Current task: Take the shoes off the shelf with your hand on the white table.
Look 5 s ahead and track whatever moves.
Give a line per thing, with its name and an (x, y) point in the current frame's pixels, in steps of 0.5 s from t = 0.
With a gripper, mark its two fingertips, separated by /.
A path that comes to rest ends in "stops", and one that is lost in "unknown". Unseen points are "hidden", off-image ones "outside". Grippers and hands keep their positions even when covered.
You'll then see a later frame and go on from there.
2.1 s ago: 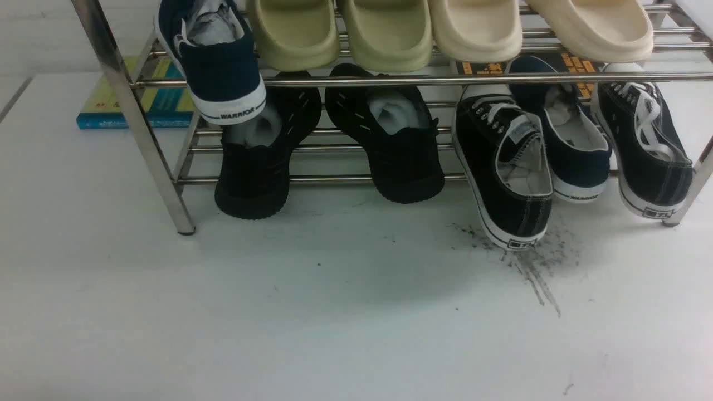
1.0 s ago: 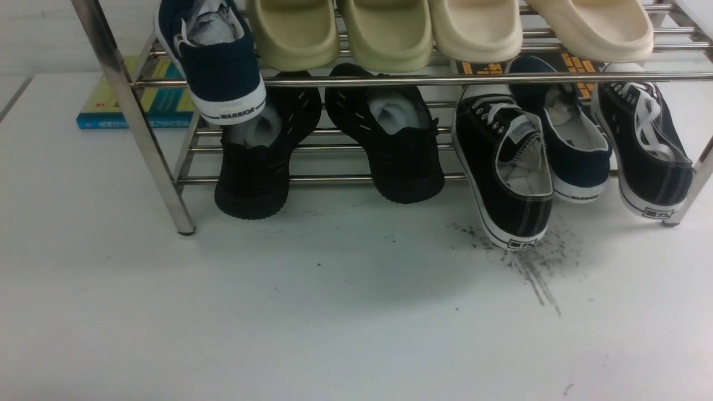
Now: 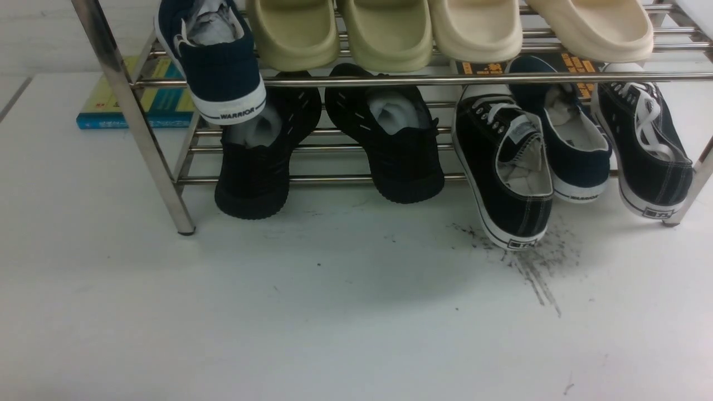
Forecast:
black lace-up canvas sneaker: (644, 143) (644, 143) (644, 143) (644, 143) (644, 144) (646, 147) (647, 151) (668, 157) (693, 165) (652, 275) (562, 349)
robot's right gripper: outside outside outside outside (654, 153)/(692, 145) (622, 163)/(659, 152) (627, 177)/(642, 171) (679, 175)/(681, 174) outside (706, 386)/(709, 386) outside

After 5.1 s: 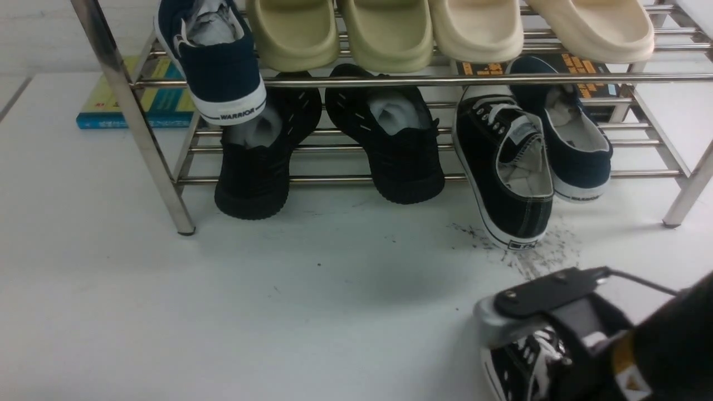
black lace-up canvas sneaker: (544, 364) (494, 331) (471, 329) (485, 332) stops
black lace-up canvas sneaker: (505, 166) (505, 166) (505, 166) (505, 166) (505, 166) (505, 166) (505, 166) (505, 166) (506, 167) (507, 167) (554, 183)
robot's right gripper: outside outside outside outside outside (484, 387)/(534, 353) (562, 190)/(562, 190) (503, 180)/(535, 172) (482, 195)/(516, 181) (486, 192)/(491, 190) (546, 174)/(548, 173)

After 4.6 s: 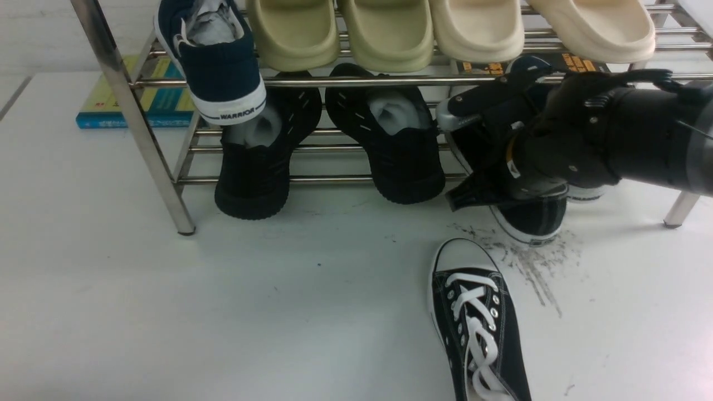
black lace-up canvas sneaker: (509, 164) (566, 188) (554, 222) (441, 271) (411, 291) (385, 322) (379, 335) (387, 333) stops
robot's right gripper: (493, 189)/(494, 189) (554, 179)/(555, 179) (553, 247)/(556, 245) (392, 319)/(396, 318) (368, 331)/(373, 330) (340, 382)/(347, 380) (352, 358)/(360, 356) (377, 363)/(387, 361) (365, 349)/(407, 336) (478, 266)/(514, 237) outside

